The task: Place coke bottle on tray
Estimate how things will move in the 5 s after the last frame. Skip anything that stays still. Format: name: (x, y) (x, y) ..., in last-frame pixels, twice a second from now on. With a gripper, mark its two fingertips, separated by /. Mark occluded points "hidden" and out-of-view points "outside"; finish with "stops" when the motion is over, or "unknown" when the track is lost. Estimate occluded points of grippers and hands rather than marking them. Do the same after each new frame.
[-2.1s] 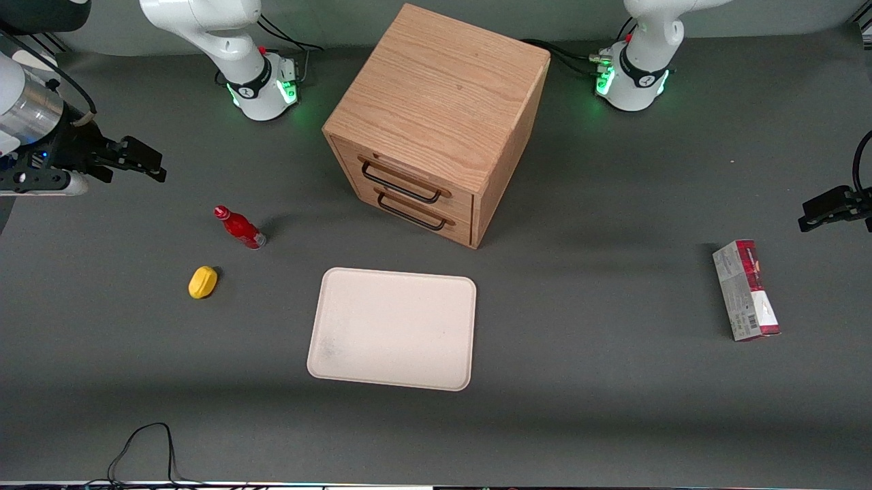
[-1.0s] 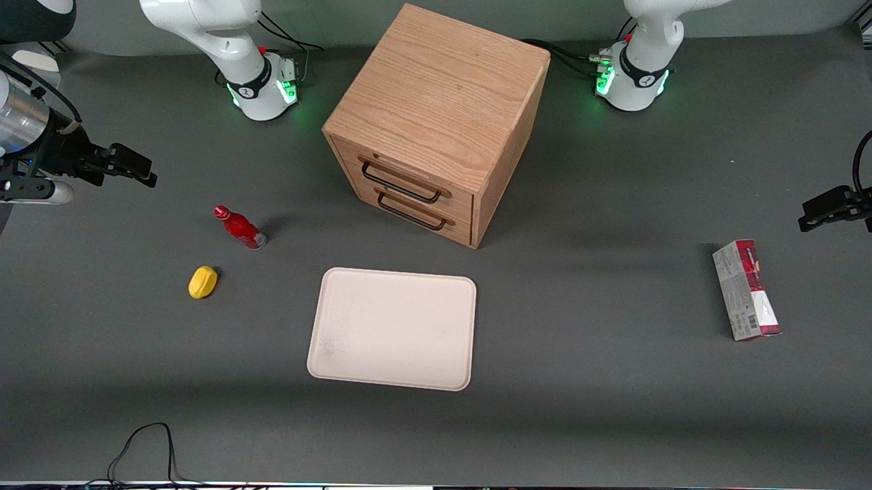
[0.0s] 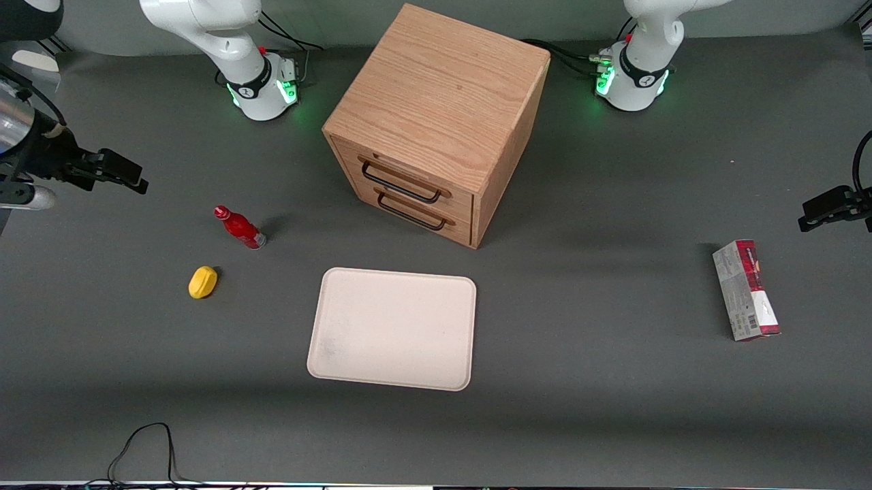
gripper: (95, 187)/(144, 190) (96, 174)/(146, 176) (86, 137)/(137, 139) (111, 160)/(158, 162) (162, 198)/(202, 200) (188, 209)/(225, 212) (199, 217)/(234, 219) (204, 218)/(239, 221) (220, 221)/(242, 222) (226, 221)/(238, 222) (221, 221)/(233, 222)

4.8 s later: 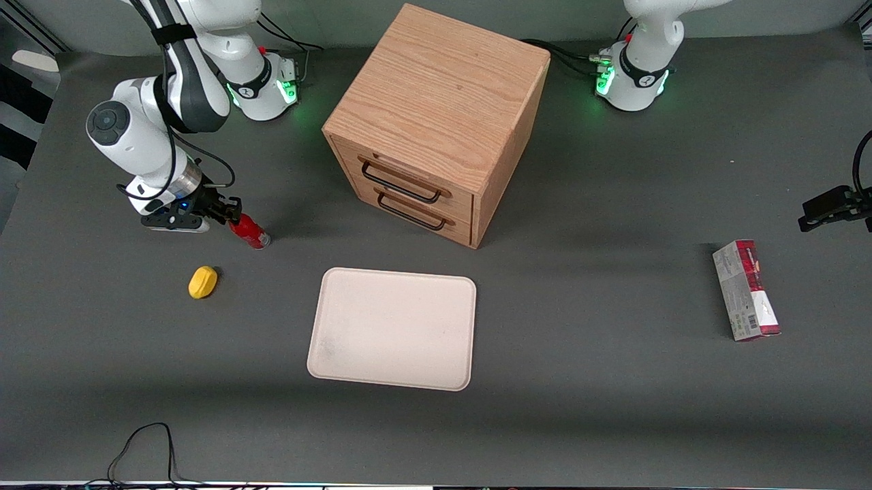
red coke bottle: (245, 227) (225, 223) (197, 237) (170, 250) (225, 300) (280, 336) (296, 342) (308, 343) (319, 345) stops
gripper: (226, 222)/(237, 222) (200, 217)/(213, 218) (135, 202)/(151, 204) (126, 244)/(142, 247) (195, 303)/(209, 308) (261, 337)/(274, 344) (287, 346)/(298, 354) (301, 344)/(311, 352) (302, 343)/(314, 353) (290, 336)/(321, 362) (290, 337)/(321, 363)

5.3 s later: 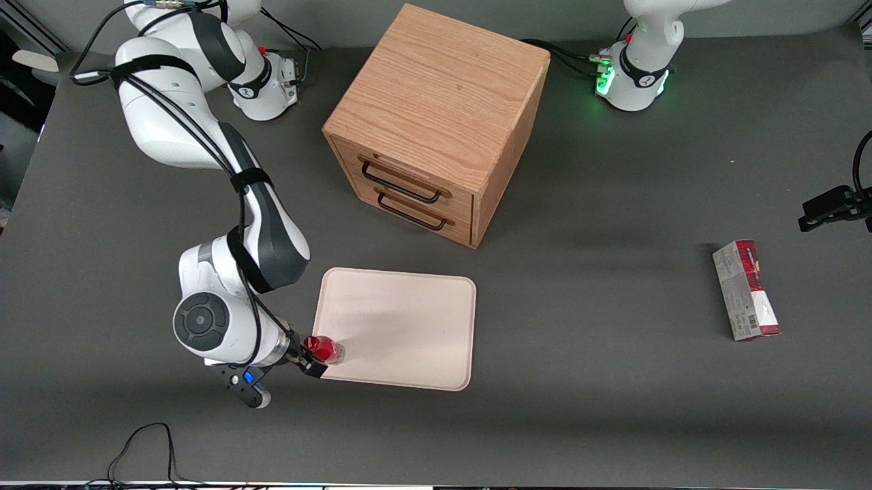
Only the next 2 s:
gripper: (289, 338)/(320, 364) (232, 321)/(269, 345) (160, 271)/(205, 284) (130, 207)/(178, 212) (104, 184)/(151, 185)

